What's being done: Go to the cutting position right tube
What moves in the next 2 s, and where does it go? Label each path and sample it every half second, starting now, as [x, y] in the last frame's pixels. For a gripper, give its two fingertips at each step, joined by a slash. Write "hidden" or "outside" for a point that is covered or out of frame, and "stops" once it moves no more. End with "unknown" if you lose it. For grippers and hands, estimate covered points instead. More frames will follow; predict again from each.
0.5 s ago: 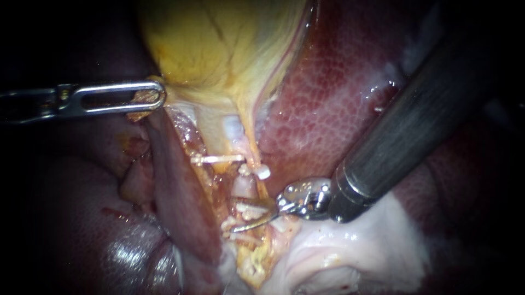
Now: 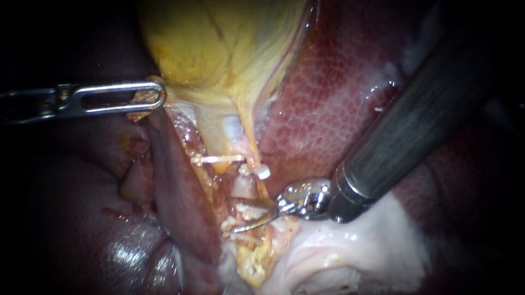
right gripper: [231, 232]/[234, 198] [258, 229]/[262, 195] [267, 208]/[270, 176] [240, 217]/[244, 186] [225, 215]/[227, 184]

